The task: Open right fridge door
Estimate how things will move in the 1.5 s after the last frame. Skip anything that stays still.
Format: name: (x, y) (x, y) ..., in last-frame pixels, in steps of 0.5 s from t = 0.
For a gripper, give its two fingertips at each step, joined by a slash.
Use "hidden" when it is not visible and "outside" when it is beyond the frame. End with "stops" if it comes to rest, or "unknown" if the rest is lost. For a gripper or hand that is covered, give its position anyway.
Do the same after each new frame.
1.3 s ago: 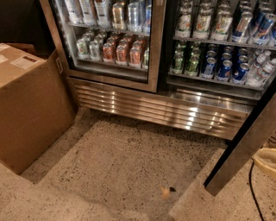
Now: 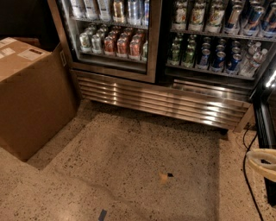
steel-framed glass fridge door: (267, 127) (268, 107) (268, 101) (268, 98)
robot gripper: (248, 153)/(247, 156) (248, 152)/(246, 155) (249, 148)/(244, 163) (250, 144)/(242, 172)

